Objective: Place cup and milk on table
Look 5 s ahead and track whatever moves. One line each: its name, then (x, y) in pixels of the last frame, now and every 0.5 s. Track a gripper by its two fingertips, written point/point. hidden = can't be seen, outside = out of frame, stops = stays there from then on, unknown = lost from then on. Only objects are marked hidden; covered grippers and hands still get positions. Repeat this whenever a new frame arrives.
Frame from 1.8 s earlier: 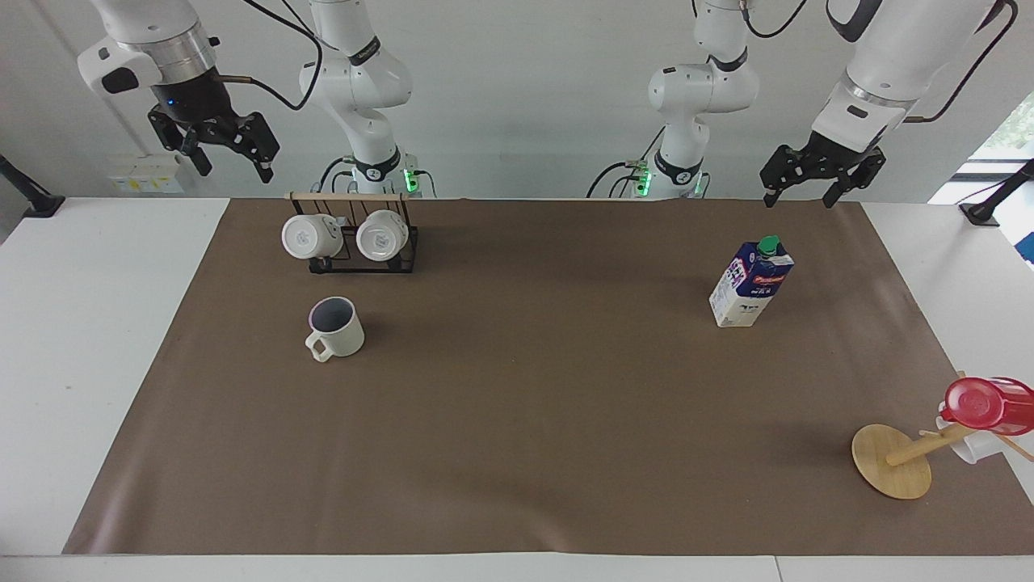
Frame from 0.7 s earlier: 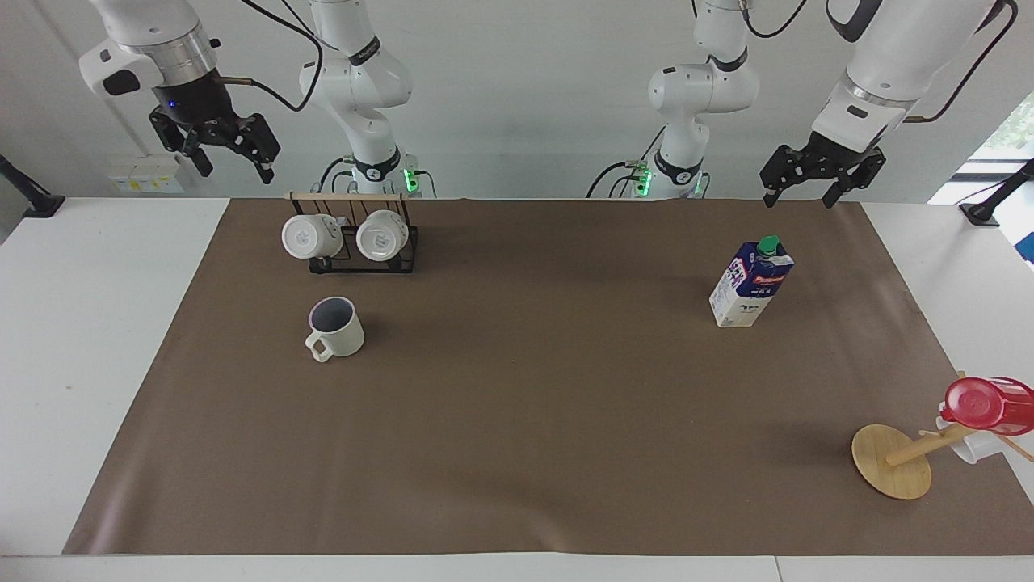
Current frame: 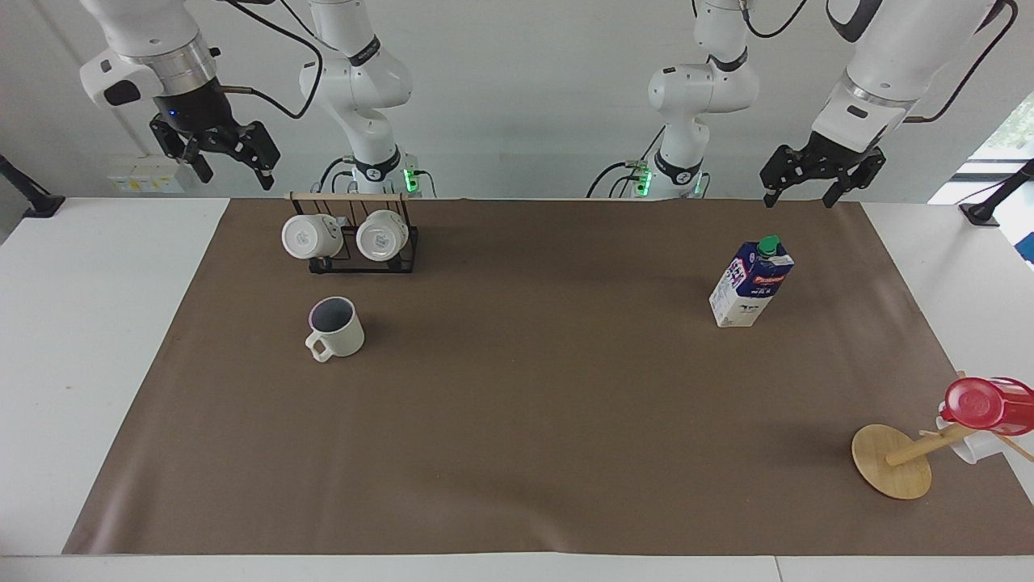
white mug with dark interior: (336, 328) (336, 328) (336, 328) (336, 328) (336, 328) (336, 328) (336, 328) (335, 332) (334, 338) (338, 339) (360, 331)
robot's right gripper: (209, 178)/(266, 185) (212, 175)/(270, 182) (255, 224)/(313, 226) (285, 282)/(338, 285) (317, 311)/(365, 316) (327, 324)/(372, 329) (330, 333)/(373, 339) (343, 338)/(362, 341) (352, 340)/(354, 340) (354, 343)/(356, 344) (378, 336)/(380, 337)

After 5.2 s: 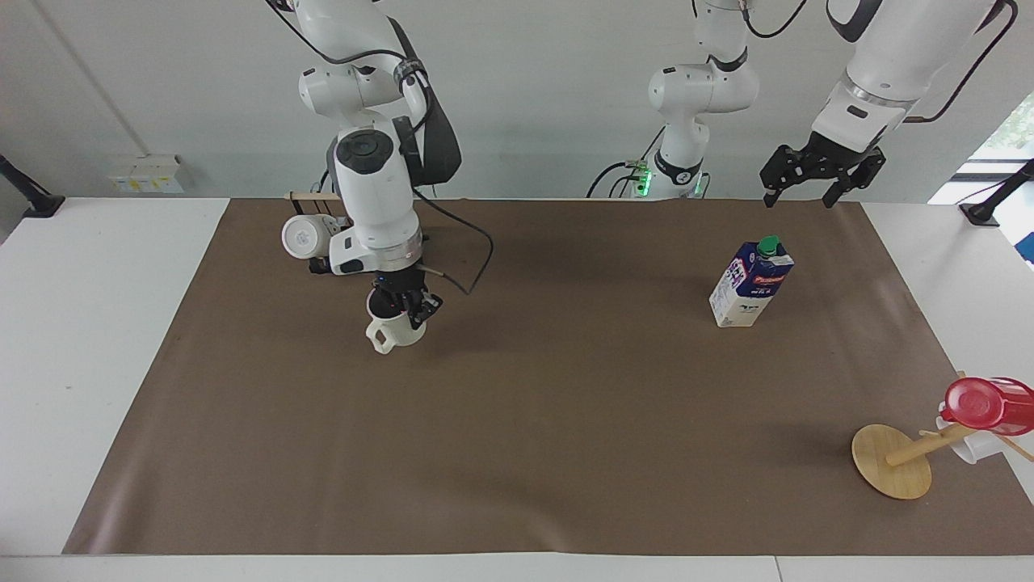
white mug with dark interior: (396, 320) (453, 314) (504, 312) (516, 315) (520, 318) stops
robot's left gripper: (772, 203)/(827, 203) (772, 203)/(827, 203) (772, 203)/(827, 203) (772, 203)/(827, 203) (772, 203)/(827, 203) (774, 203)/(829, 203) (773, 205)/(827, 204) (766, 206)/(819, 206) (759, 220)/(811, 221) (761, 240)/(811, 241) (754, 249)/(802, 250)
robot's right gripper: (412, 326)/(414, 327) (470, 321)/(471, 322) (520, 325)/(522, 326) (533, 327)/(534, 328) (536, 331)/(538, 332) (534, 332)/(535, 333) (533, 332)/(535, 333) (530, 330)/(541, 338) (519, 317)/(554, 338) (464, 295)/(506, 313) (374, 277)/(424, 291)

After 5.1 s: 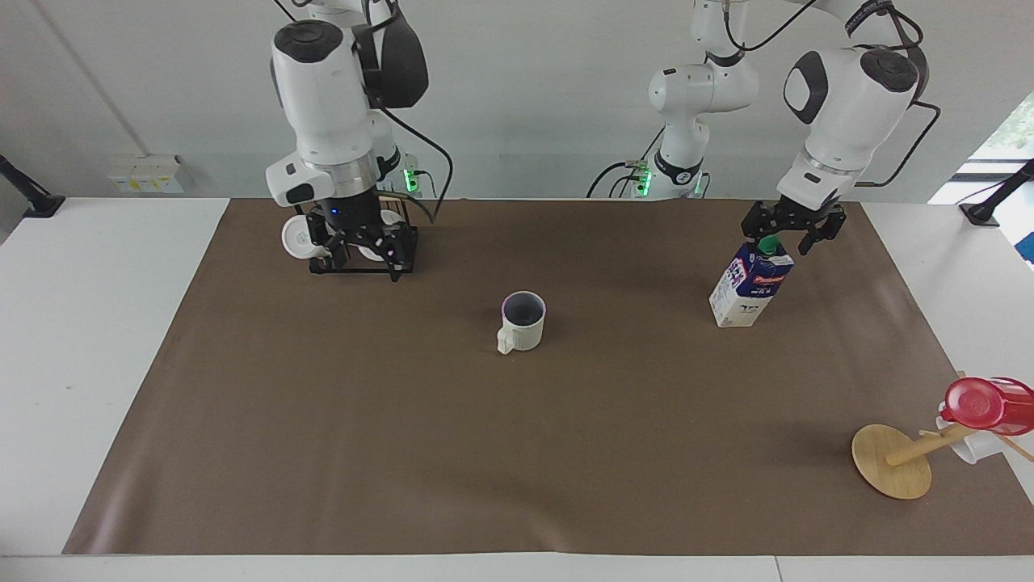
blue and white milk carton: (750, 283) (750, 283) (750, 283) (750, 283) (750, 283) (751, 284) (739, 279) (690, 274) (645, 283) (606, 302) (596, 308)
robot's left gripper: (753, 250)/(801, 251) (747, 253)/(794, 255) (745, 256)/(792, 257) (744, 258)/(786, 259) (750, 260)/(777, 261) (754, 260)/(780, 260) (740, 251)/(766, 251) (691, 243)/(717, 242) (640, 252)/(664, 251) (600, 277)/(624, 275) (591, 284)/(617, 282)
robot's right gripper: (340, 265)/(391, 277) (255, 227)/(307, 237) (212, 194)/(265, 204) (212, 174)/(268, 183) stops

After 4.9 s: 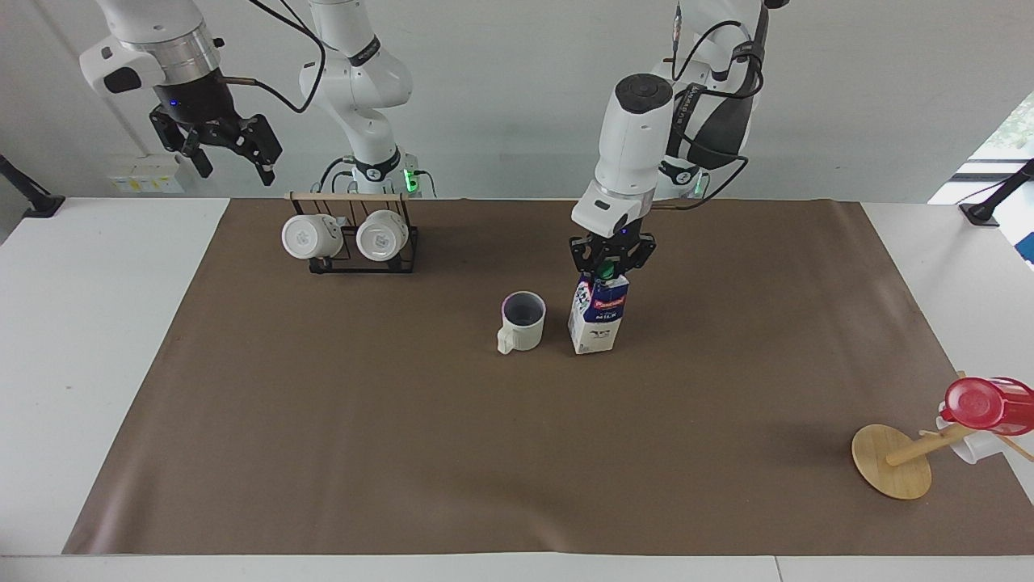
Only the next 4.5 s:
robot's left gripper: (592, 284)/(617, 282) (586, 284)/(612, 282) (581, 286)/(615, 283) (576, 283)/(623, 279) (593, 268)/(642, 262) (649, 243)/(701, 236) (742, 228)/(797, 222) (776, 221)/(832, 217) (788, 216)/(843, 212) (770, 213)/(825, 212)

